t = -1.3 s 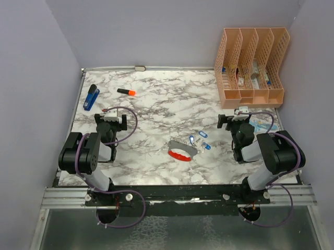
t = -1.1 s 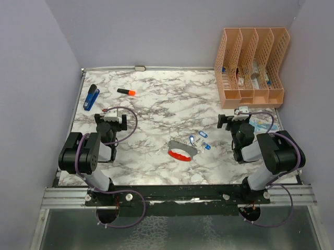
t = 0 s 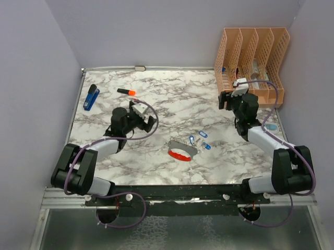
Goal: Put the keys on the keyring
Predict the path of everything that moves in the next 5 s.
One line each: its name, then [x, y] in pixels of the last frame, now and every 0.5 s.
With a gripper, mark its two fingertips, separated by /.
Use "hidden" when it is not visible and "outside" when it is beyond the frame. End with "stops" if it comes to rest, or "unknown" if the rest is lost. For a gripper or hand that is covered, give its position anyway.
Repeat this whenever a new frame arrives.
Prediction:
robot's left gripper: [144, 109]/[156, 119] [167, 123]/[171, 136] [167, 132]/[168, 142] [166, 134]/[167, 144] [168, 134]/[169, 144] [170, 137]/[170, 140] [171, 138]/[170, 143] [171, 135]/[171, 140] [173, 137]/[172, 140] [161, 124]/[162, 129] [151, 112]/[154, 117]
robot's right gripper: [219, 97]/[233, 94] [206, 118]/[216, 114] [205, 119]/[214, 115] [203, 120]/[212, 116] [203, 120]/[211, 116] [203, 120]/[211, 117] [203, 121]/[211, 117] [202, 122]/[210, 119] [202, 122]/[209, 119] [192, 126]/[196, 125] [169, 141]/[173, 141]

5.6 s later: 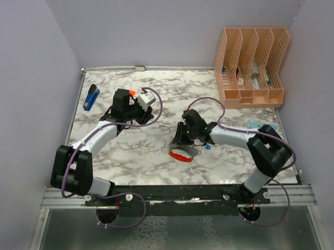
metal keyring holder with red handle: [183, 151] [183, 151] [183, 151] [183, 151] [183, 151] [183, 150] [183, 150] [182, 148] [177, 139] [176, 132] [168, 127]
robot's left gripper: [150, 112]/[153, 116] [150, 112]/[153, 116] [150, 112]/[153, 116] [150, 112]/[153, 116] [150, 112]/[153, 116] [150, 112]/[153, 117] [150, 113]/[153, 117] [153, 113]/[156, 117] [159, 111]/[162, 114] [162, 107]/[165, 110] [164, 96]/[166, 102]
robot's right gripper: [173, 143]/[177, 143] [172, 140]/[176, 141] [172, 140]/[175, 141] [170, 138]/[173, 138] [170, 137]/[173, 137] [172, 138]/[175, 138] [171, 137]/[173, 137] [173, 134]/[173, 134] [176, 127]/[177, 127] [177, 116]/[178, 116] [175, 114]/[176, 114]

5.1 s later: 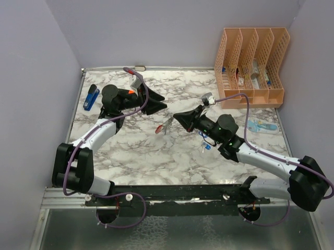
metal keyring holder with red handle: [165, 126] [167, 127] [168, 127] [168, 127] [168, 128] [169, 132] stops
robot's left gripper: [164, 97]/[167, 104] [165, 100]/[166, 108] [167, 103]/[167, 111] [167, 107]/[166, 112] [167, 106]/[166, 112] [167, 108]/[166, 112] [167, 111]/[166, 113] [166, 112]/[166, 116] [168, 114]/[167, 117] [168, 116]/[168, 116] [167, 118]/[167, 118]

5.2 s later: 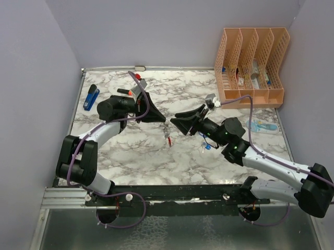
metal keyring holder with red handle: [168, 135] [169, 134] [172, 127] [173, 122] [171, 138] [171, 146] [171, 144] [171, 141] [173, 141] [175, 142] [177, 134]
robot's left gripper: [166, 118]/[166, 118] [166, 114]/[166, 115] [169, 106]/[169, 106] [175, 106]/[174, 106] [173, 117]/[173, 117] [172, 124]/[172, 125] [172, 125]/[172, 125] [173, 127]/[173, 127] [173, 127]/[173, 128] [175, 120]/[173, 124] [176, 118]/[174, 122]
robot's right gripper: [171, 119]/[175, 114] [174, 131]/[177, 126] [181, 127]/[185, 122] [181, 123]/[184, 119] [181, 120]/[184, 116] [176, 127]/[178, 123] [172, 131]/[174, 127] [172, 131]/[174, 127] [172, 129]/[173, 128] [179, 129]/[180, 128] [183, 124]/[183, 123]

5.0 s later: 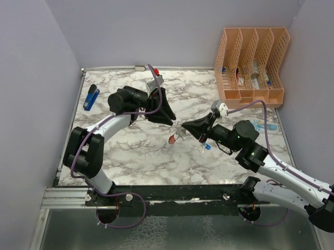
metal keyring holder with red handle: [177, 134] [177, 134] [176, 133] [177, 135] [179, 141] [177, 141] [175, 142] [173, 142] [171, 141] [173, 139] [174, 140]
key with blue tag: hidden hidden hidden [181, 142] hidden hidden [181, 146] [179, 144] [177, 145] hidden [193, 152]
robot's left gripper: [176, 118]/[174, 122] [175, 84]/[173, 87] [175, 47]/[176, 51] [168, 98]/[171, 103] [169, 99]/[171, 105] [172, 107]/[172, 114] [175, 116]/[174, 126] [177, 119]/[174, 131] [178, 122]/[176, 132] [177, 126]/[176, 130] [178, 127]/[177, 131]
robot's right gripper: [183, 124]/[183, 123] [183, 120]/[183, 119] [181, 120]/[182, 119] [182, 122]/[182, 122] [183, 127]/[184, 126] [184, 125]/[184, 124] [180, 127]/[181, 127] [177, 128]/[177, 127] stops

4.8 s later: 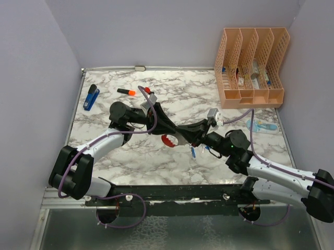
metal keyring holder with red handle: [175, 139] [174, 140] [173, 141] [172, 141] [171, 139] [171, 138] [170, 139] [171, 139] [174, 138] [172, 138] [165, 141]
key with blue tag: [193, 152] hidden hidden hidden hidden [181, 144] [179, 148] [182, 151] [187, 149] [182, 149] [170, 154]

